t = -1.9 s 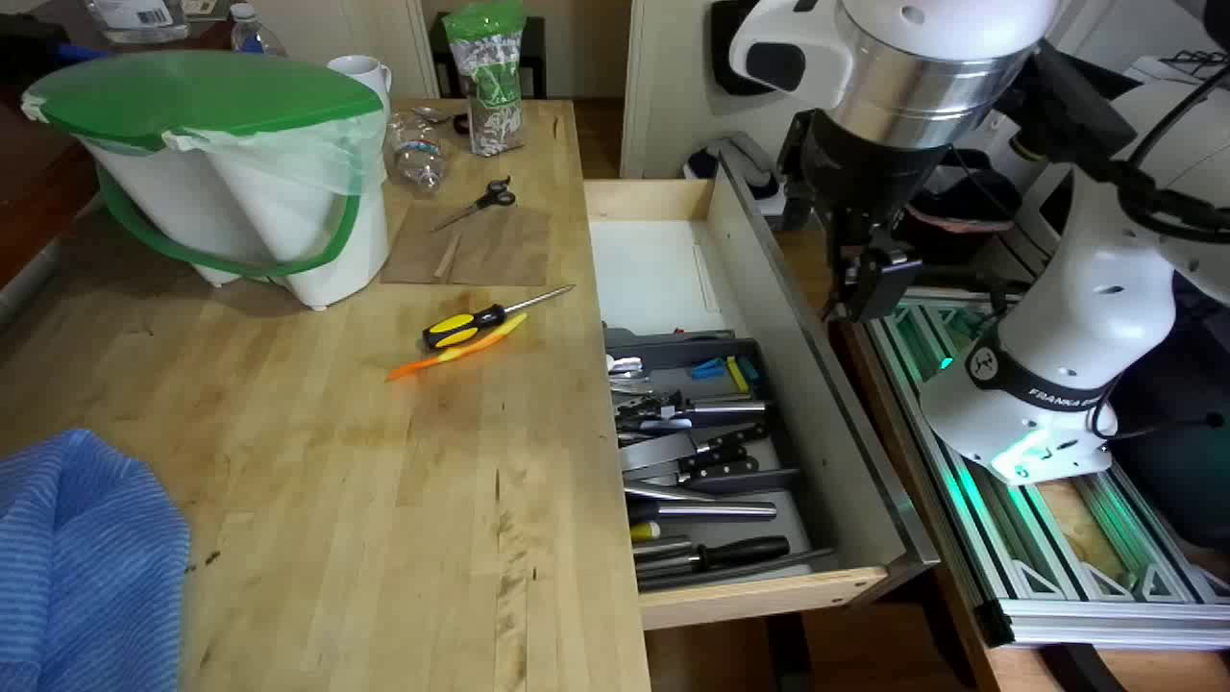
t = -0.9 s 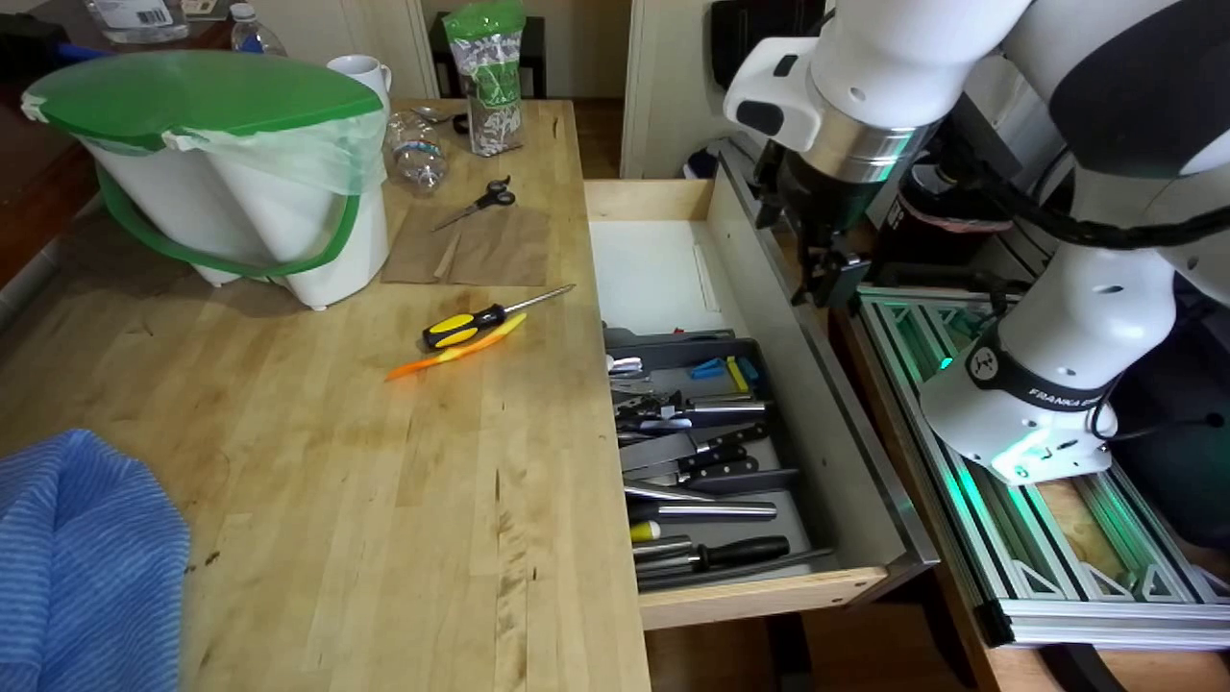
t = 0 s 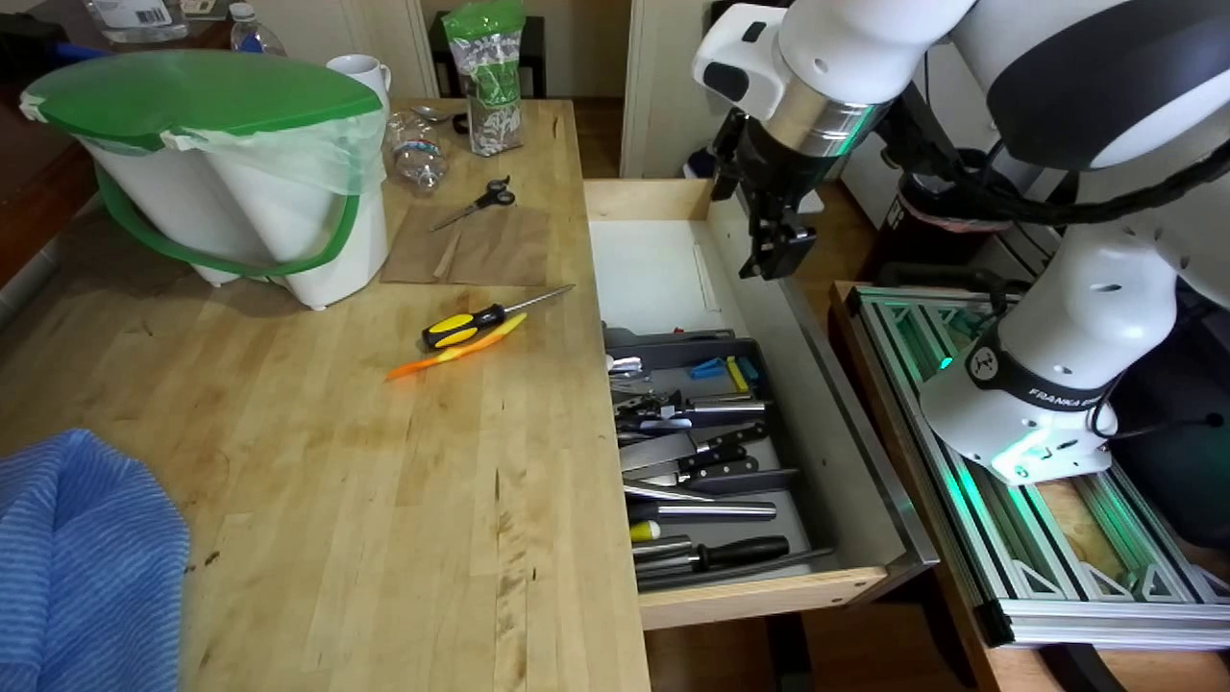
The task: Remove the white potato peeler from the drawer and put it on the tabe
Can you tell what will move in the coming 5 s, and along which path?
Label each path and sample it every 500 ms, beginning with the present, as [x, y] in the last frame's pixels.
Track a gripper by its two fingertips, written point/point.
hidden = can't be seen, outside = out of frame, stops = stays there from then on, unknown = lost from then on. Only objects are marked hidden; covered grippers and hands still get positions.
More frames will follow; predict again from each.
gripper: [719, 198]/[747, 269] [638, 223]/[660, 283] [614, 290]/[644, 346] [616, 290]/[649, 345] [620, 274]/[648, 326] [629, 258]/[663, 304] [645, 257]/[677, 300] [648, 257]/[676, 302] [643, 255]/[673, 300] [646, 262]/[679, 306] [638, 275]/[671, 318]

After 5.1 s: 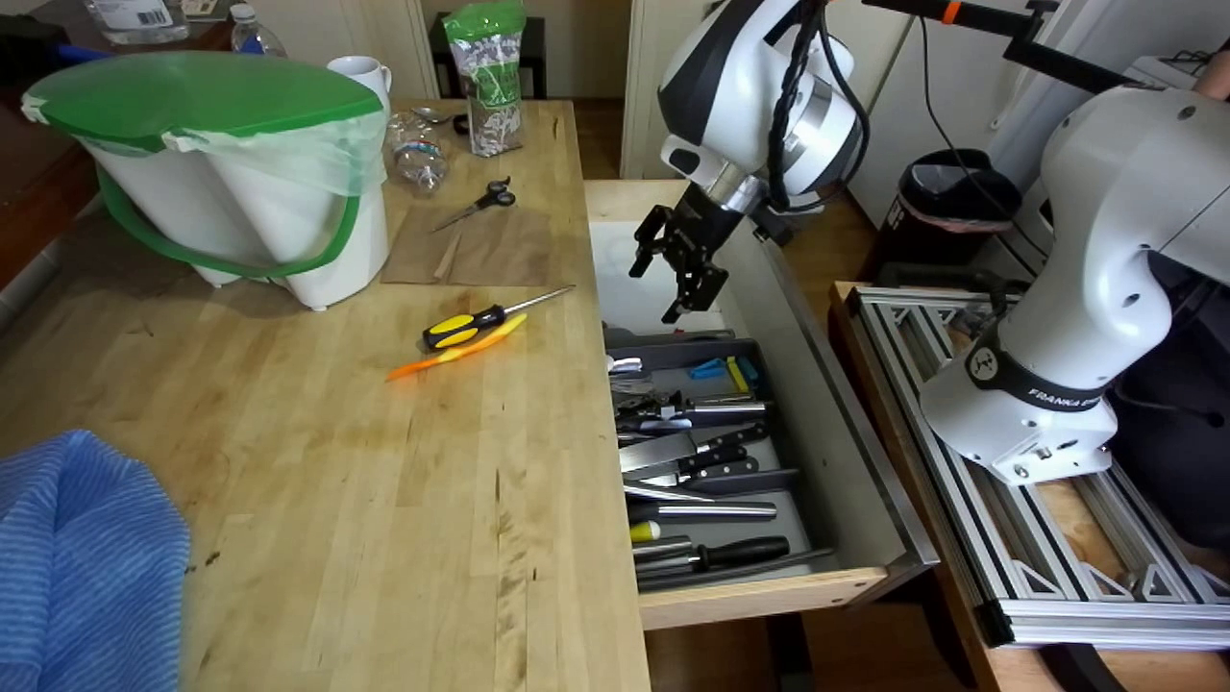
white potato peeler: [584, 369] [584, 369] [584, 369] [584, 369] [584, 369] [584, 369] [584, 369] [584, 369] [584, 373] hidden [602, 390]
gripper: [635, 279]/[668, 321] [619, 320]/[651, 359] [615, 320]/[646, 359] [604, 321]/[638, 359] [594, 332]/[631, 368] [588, 336]/[627, 371] [578, 343]/[616, 377] [585, 364]/[608, 384] [588, 366]/[613, 388] [588, 369]/[603, 381] [610, 372]/[626, 385]

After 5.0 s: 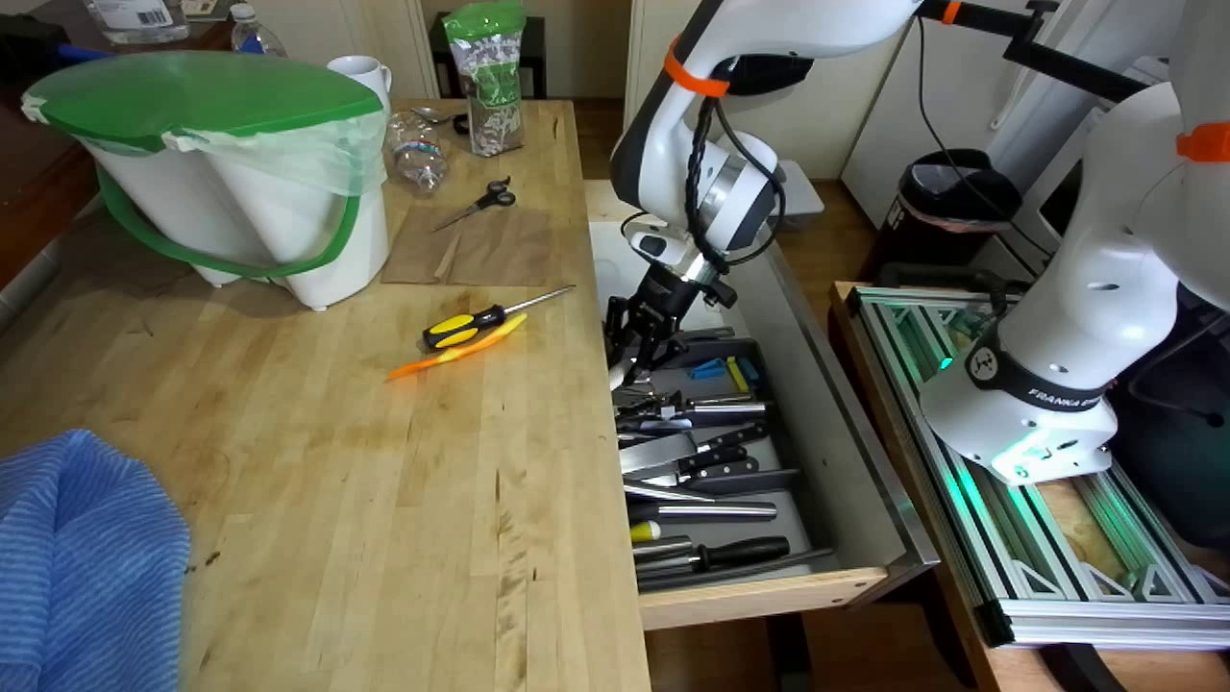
white potato peeler: [602, 390] [684, 415] [683, 350] [685, 277] [641, 156] [545, 131] [480, 188] [478, 227] [472, 260] [458, 282] [440, 294]
gripper: [610, 372]/[626, 385] [690, 391]/[710, 401] [700, 325]/[720, 333] [681, 247]/[703, 257] [679, 128]/[704, 143] [581, 120]/[597, 140] [517, 190]/[532, 208] [519, 209]/[534, 226] [511, 250]/[526, 266] [496, 266]/[511, 282] [477, 274]/[491, 290]

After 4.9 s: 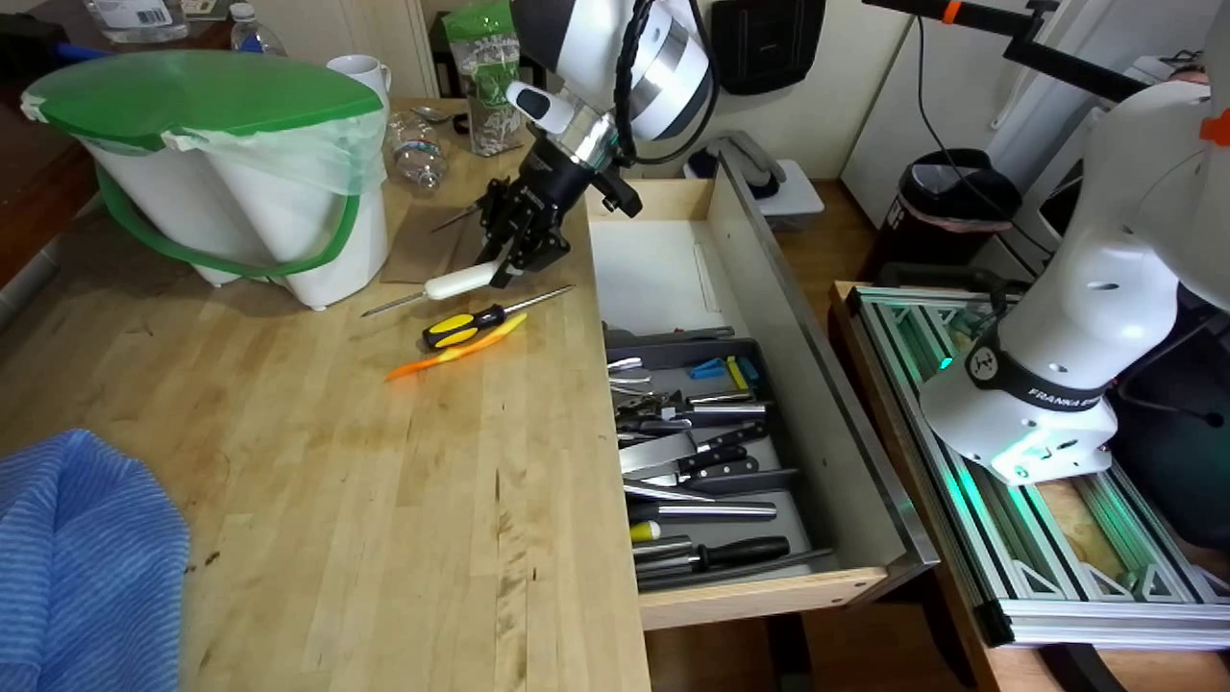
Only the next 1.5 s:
white potato peeler: [444, 288] [428, 308] [438, 319] [438, 317]
gripper: [483, 270]/[496, 286] [468, 287]/[482, 303] [452, 267]/[485, 303] [429, 184]/[478, 226]

